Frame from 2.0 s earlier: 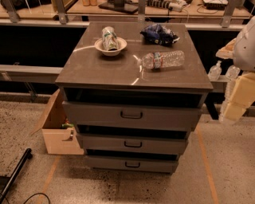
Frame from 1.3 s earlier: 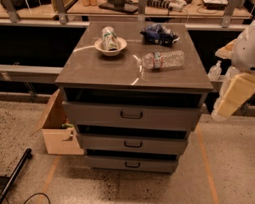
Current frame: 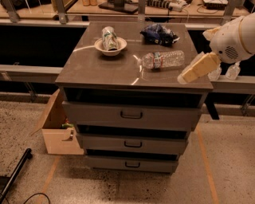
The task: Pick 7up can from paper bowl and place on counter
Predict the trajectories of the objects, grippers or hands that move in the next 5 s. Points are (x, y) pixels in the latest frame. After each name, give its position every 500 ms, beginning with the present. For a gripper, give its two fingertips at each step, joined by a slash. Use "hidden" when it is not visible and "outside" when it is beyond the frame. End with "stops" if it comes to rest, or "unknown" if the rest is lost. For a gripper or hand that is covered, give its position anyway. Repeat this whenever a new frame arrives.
robot gripper: (180, 80)/(184, 72) (170, 77)/(174, 70) (158, 69)/(163, 62) (146, 57)/(150, 51) (133, 44)/(138, 39) (116, 41)/(122, 35) (100, 42)/(108, 35) (94, 43)/(103, 34) (92, 41)/(104, 32) (95, 38)/(105, 31) (97, 38)/(105, 32)

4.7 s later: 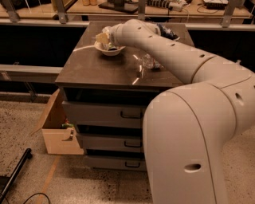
7up can: (110, 39) (105, 39) (103, 39) (103, 38) (104, 38) stops
robot gripper: (97, 37)/(105, 31) (98, 39)/(105, 33) (99, 38)/(104, 33) (105, 34)/(107, 32) (105, 33)/(108, 31) (103, 34)/(109, 30) (101, 35)/(109, 29) (91, 39)/(105, 29) (87, 42)/(100, 31) stops

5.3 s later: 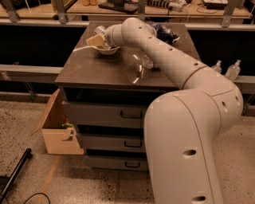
7up can: (106, 38) (103, 38) (102, 39) (104, 37) (108, 31) (117, 25) (128, 23) (142, 30) (146, 36) (148, 40) (146, 42)
robot gripper: (87, 42)/(99, 31) (91, 41)/(99, 33) (92, 40)/(99, 34) (94, 38)/(101, 31) (99, 30)/(106, 24) (107, 24)/(114, 19) (118, 23)/(126, 17) (132, 29)/(139, 24) (135, 36)/(142, 30) (137, 42)/(144, 35) (136, 44)/(143, 37)

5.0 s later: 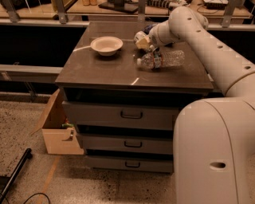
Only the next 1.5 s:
robot gripper: (136, 44)/(143, 37) (133, 48)/(143, 36) (139, 43)/(149, 32) (146, 37)/(155, 27)

